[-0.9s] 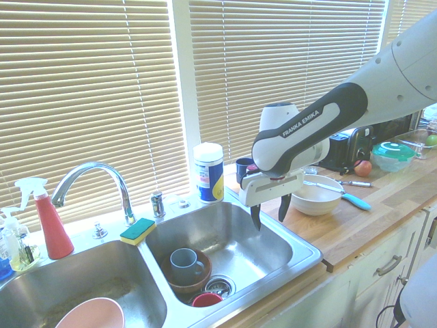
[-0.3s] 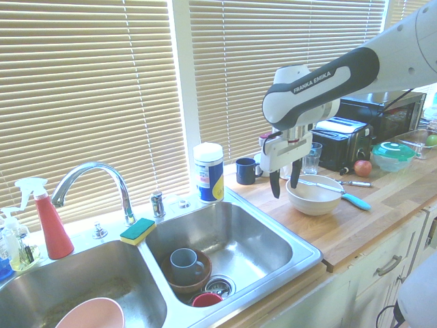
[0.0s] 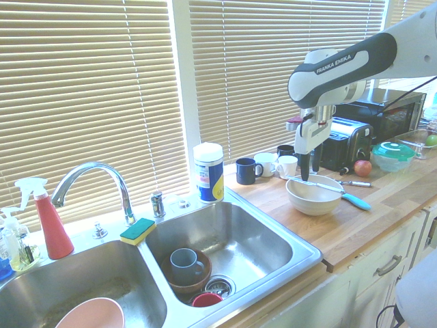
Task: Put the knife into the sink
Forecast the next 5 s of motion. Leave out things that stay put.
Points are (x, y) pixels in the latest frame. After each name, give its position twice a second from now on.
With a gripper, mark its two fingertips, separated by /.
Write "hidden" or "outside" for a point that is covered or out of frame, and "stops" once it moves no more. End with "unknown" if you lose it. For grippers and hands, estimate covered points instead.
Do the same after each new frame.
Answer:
silver table knife: (315, 184) (315, 184) (315, 184) (315, 184) (315, 184) (315, 185) (315, 185) (307, 184) (269, 197) (237, 215) (228, 247)
robot gripper: (305, 181)/(315, 172) (324, 184)/(336, 174) (324, 193)/(337, 184) (323, 197)/(335, 189) (322, 198)/(332, 190) (323, 197)/(330, 193) (324, 196)/(328, 193) (315, 196)/(319, 193) (276, 211)/(281, 208) (243, 230)/(249, 227) (234, 263)/(240, 259)

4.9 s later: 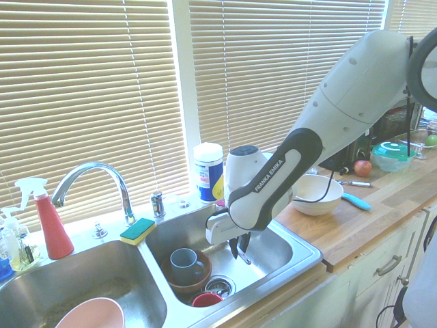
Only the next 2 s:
silver table knife: (230, 243) (223, 258) (220, 264) (218, 270) (216, 274)
robot gripper: (236, 258)/(242, 255) (229, 275)/(235, 272) (226, 280)/(234, 277) (223, 285)/(233, 281) (221, 288)/(233, 284)

